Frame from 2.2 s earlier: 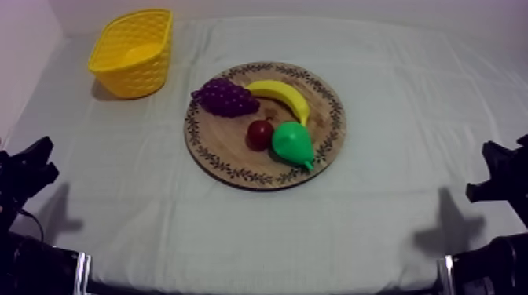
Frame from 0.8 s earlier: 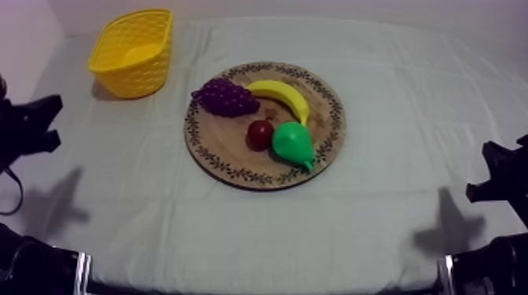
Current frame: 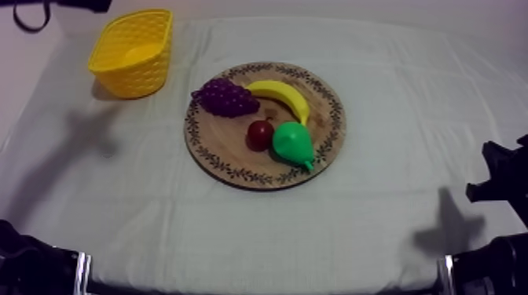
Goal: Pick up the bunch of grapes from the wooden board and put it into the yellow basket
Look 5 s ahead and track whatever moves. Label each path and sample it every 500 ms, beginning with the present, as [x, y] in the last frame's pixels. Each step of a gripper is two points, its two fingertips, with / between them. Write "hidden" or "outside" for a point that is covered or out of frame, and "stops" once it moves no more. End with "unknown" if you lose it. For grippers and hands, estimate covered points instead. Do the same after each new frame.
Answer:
robot's left gripper: outside outside outside [183, 20]/[183, 20] [182, 29]/[188, 53] [186, 34]/[198, 79] [199, 59]/[212, 103] [216, 84]/[228, 124] [225, 92]/[236, 130] [226, 93]/[235, 123] [224, 93]/[234, 120]

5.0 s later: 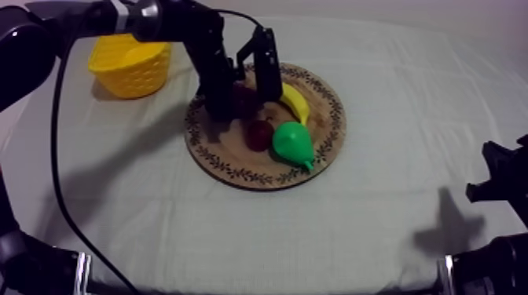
purple bunch of grapes: [228, 98] [217, 80] [206, 63] [185, 48] [124, 47] [107, 44] [121, 40] [131, 42] [135, 53] [137, 58] [137, 60]
robot's left gripper: [224, 93]/[234, 120] [211, 83]/[223, 112] [207, 88]/[226, 124] [164, 52]/[198, 68] [99, 70]/[133, 69] [89, 41]/[120, 36] [110, 33]/[138, 29] [126, 52]/[153, 49] [123, 53]/[154, 50] [117, 54]/[156, 48] [106, 35]/[143, 29]

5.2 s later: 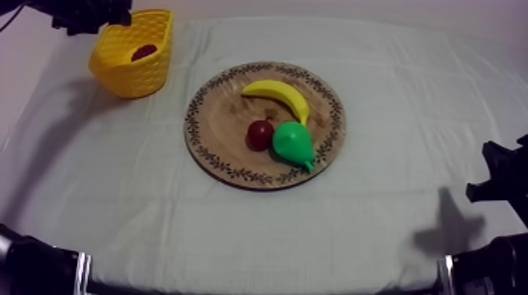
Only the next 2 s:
robot's left gripper: [98, 30]/[133, 24] [65, 56]/[85, 50] [63, 135]/[64, 135] [66, 159]/[66, 159] [54, 140]/[54, 140]

